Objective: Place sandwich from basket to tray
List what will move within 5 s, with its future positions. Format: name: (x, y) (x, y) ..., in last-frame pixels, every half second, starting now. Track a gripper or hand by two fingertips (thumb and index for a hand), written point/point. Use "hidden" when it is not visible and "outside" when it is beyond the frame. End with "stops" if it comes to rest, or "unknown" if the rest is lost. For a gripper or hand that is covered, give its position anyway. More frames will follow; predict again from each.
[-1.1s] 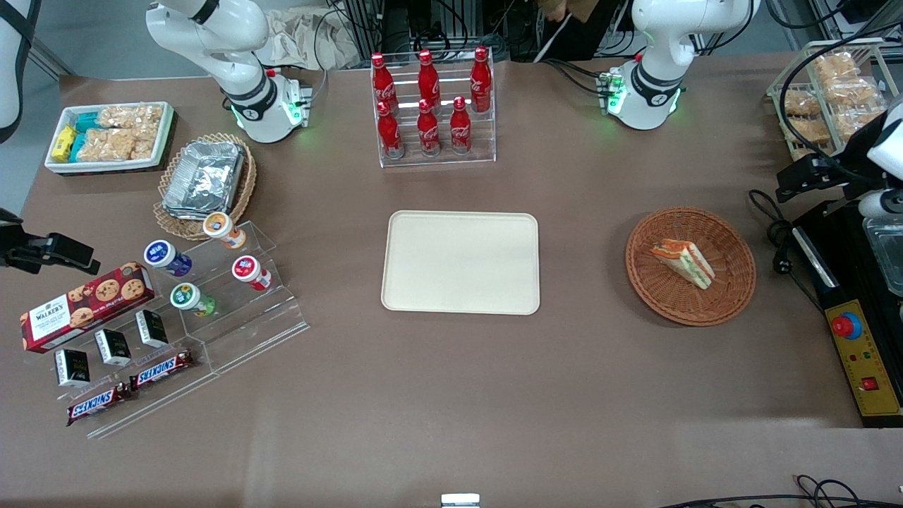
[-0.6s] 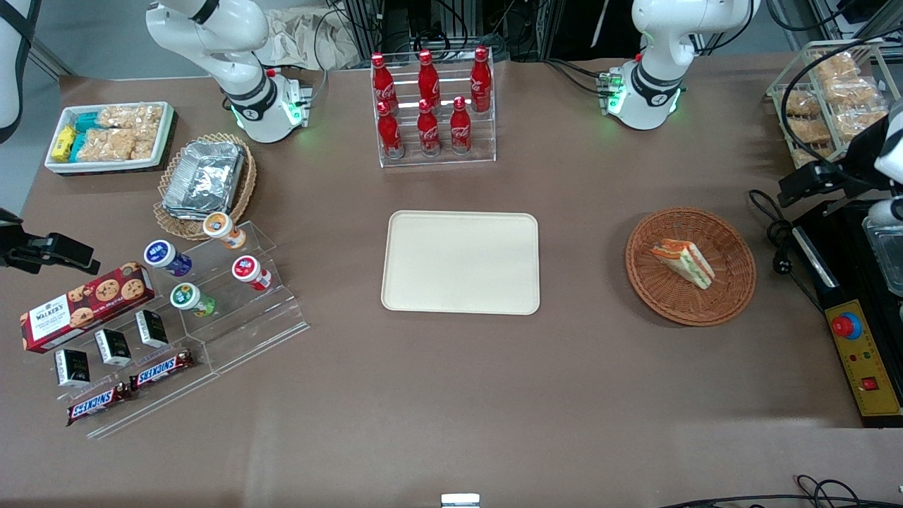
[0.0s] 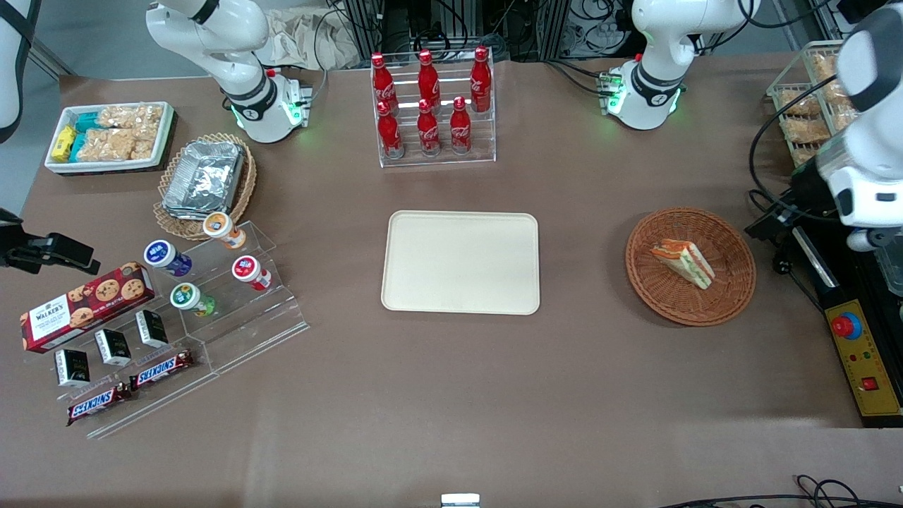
wrapped triangular sandwich: (684, 262) (684, 262) (684, 262) (684, 263) (684, 264) (683, 267) (685, 245) (639, 212) (547, 214) (502, 253) (505, 263)
hand on the right: outside outside outside outside outside outside (577, 17)/(584, 23) (536, 21)/(542, 29) outside (479, 11)/(486, 18) (481, 31)/(485, 41)
gripper: (750, 235)/(782, 202) (713, 262)/(728, 227) (693, 274)/(706, 242) (681, 275)/(694, 245) (676, 271)/(685, 251) (679, 268)/(683, 258) (676, 244)/(682, 238) (632, 197)/(641, 192) (529, 186)/(539, 186) (496, 229)/(504, 231) (500, 248)/(508, 249)

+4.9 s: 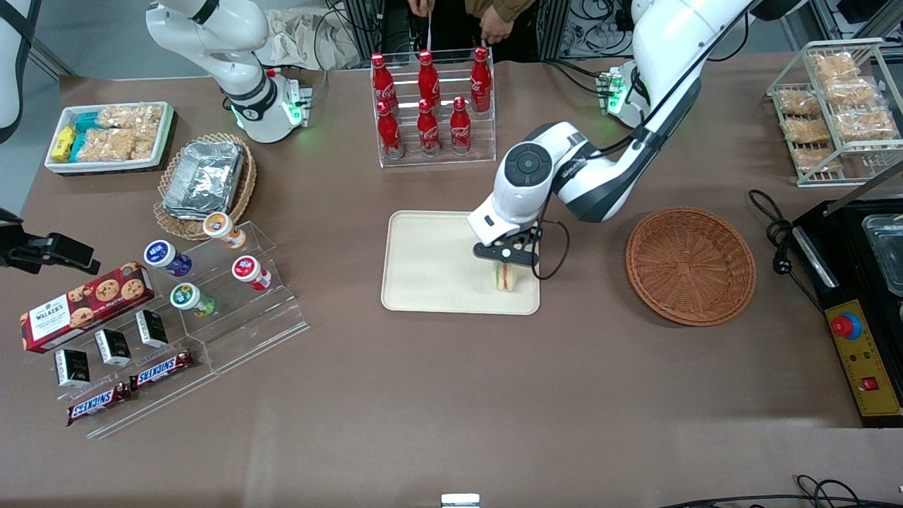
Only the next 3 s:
gripper: (500, 243)/(508, 244) (498, 253)/(506, 253) (487, 252)/(512, 250) (480, 264)/(519, 256) (551, 253)/(596, 229) (678, 208)/(737, 194) (739, 172)/(801, 174)

